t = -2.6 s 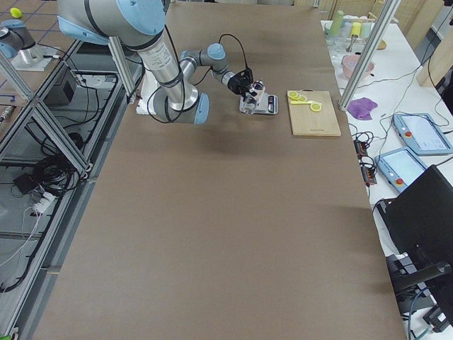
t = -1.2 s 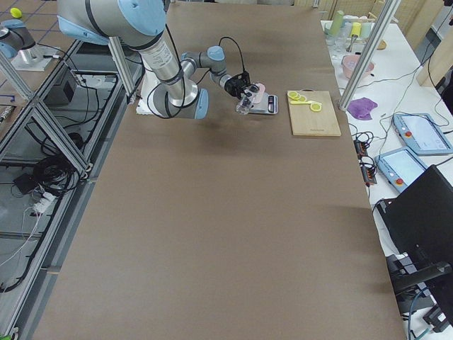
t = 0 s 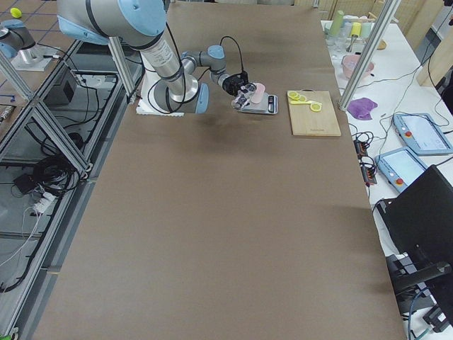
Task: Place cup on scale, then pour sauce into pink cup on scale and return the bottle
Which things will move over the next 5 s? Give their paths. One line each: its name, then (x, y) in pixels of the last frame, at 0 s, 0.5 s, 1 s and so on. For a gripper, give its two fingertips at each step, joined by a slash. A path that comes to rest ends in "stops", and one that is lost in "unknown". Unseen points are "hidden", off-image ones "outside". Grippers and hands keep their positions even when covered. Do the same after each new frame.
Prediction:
clear glass sauce bottle: (244, 96) (243, 95) (242, 93) (242, 91) (242, 90) (242, 90) (242, 89) (242, 88) (243, 86) stops
black two-finger gripper: (240, 96)/(249, 91) (239, 95)/(248, 89) (238, 93)/(247, 87) (237, 91)/(246, 85) (237, 90)/(245, 84) (237, 90)/(245, 84) (237, 90)/(245, 84) (238, 89)/(246, 82) (240, 87)/(247, 81) (242, 86)/(249, 79) (244, 87)/(250, 80)

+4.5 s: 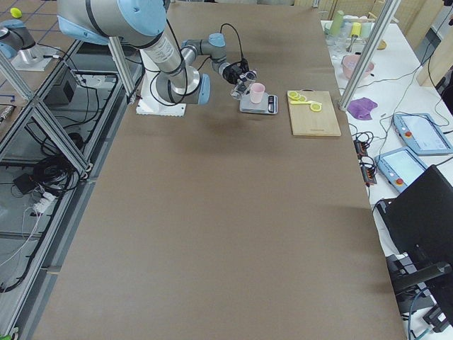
clear glass sauce bottle: (243, 84) (245, 84) (247, 84) (249, 85) (253, 89) (257, 93) (259, 100) (261, 113) (262, 125) (262, 133) (262, 136)
black two-finger gripper: (241, 86)/(248, 79) (244, 86)/(250, 80) (246, 87)/(251, 80) (249, 90)/(253, 82) (255, 95)/(256, 87) (260, 101)/(259, 92) (264, 109)/(261, 99) (265, 121)/(263, 110) (267, 133)/(264, 121) (268, 141)/(265, 128) (268, 144)/(265, 131)

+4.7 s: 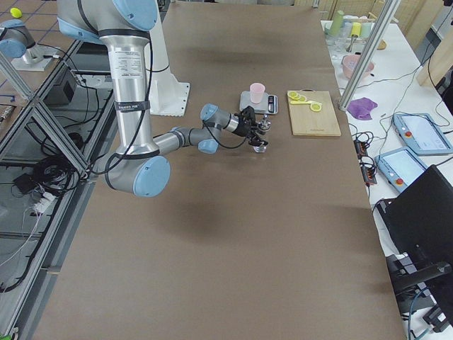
black two-finger gripper: (268, 143)/(265, 130) (268, 145)/(265, 132) (268, 147)/(265, 133) (268, 149)/(265, 134) (268, 149)/(265, 134) (268, 148)/(265, 133) (262, 147)/(260, 132) (255, 146)/(253, 131) (251, 150)/(249, 135) (248, 156)/(246, 140) (251, 168)/(249, 151)

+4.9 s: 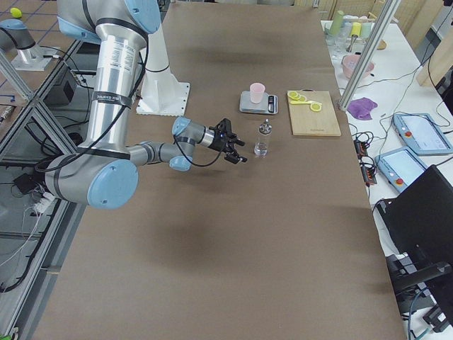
black two-finger gripper: (246, 160)/(244, 144) (266, 190)/(262, 171) (284, 219)/(278, 199) (289, 236)/(288, 225) (286, 246)/(288, 238) (276, 246)/(278, 239) (267, 247)/(268, 239) (261, 246)/(263, 237) (260, 242)/(261, 234) (258, 241)/(260, 233) (257, 240)/(258, 232)

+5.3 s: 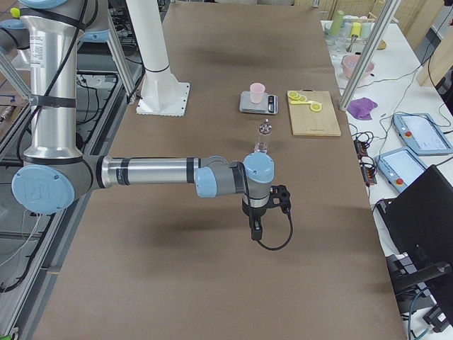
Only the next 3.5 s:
black two-finger gripper: (256, 239)/(258, 231) (254, 236)/(255, 228) (253, 234)/(254, 226) (252, 233)/(253, 225) (249, 231)/(250, 224) (244, 229)/(244, 222) (240, 228)/(241, 220) (239, 228)/(240, 220)

